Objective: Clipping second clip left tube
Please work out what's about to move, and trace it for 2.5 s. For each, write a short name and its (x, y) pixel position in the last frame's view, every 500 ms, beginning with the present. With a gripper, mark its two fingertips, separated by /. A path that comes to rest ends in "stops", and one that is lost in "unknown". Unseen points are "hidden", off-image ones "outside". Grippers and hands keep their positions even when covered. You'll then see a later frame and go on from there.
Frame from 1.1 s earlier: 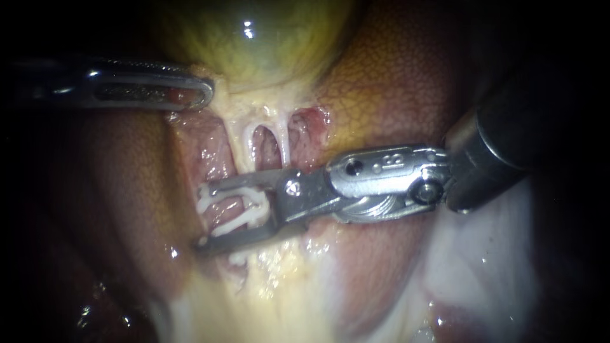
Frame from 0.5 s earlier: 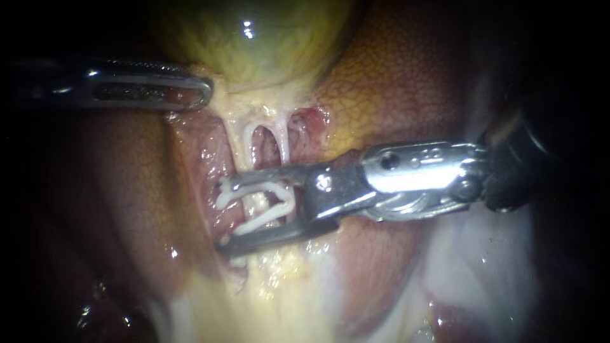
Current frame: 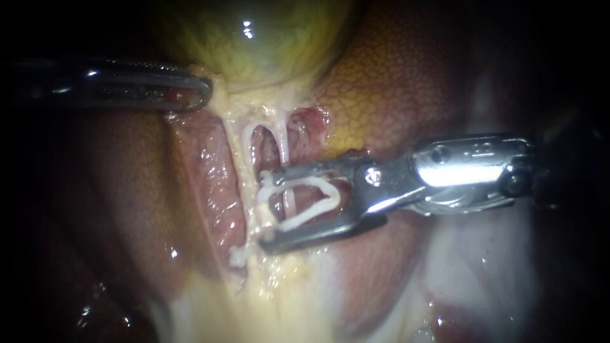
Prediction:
white surgical clip: (300, 200) (308, 203) (309, 200) (297, 205) (279, 222) (262, 240)
right gripper: (262, 176)/(260, 245) (272, 180)/(272, 246) (275, 180)/(275, 242) (264, 186)/(268, 245) (244, 205)/(254, 263) (223, 224)/(239, 281)

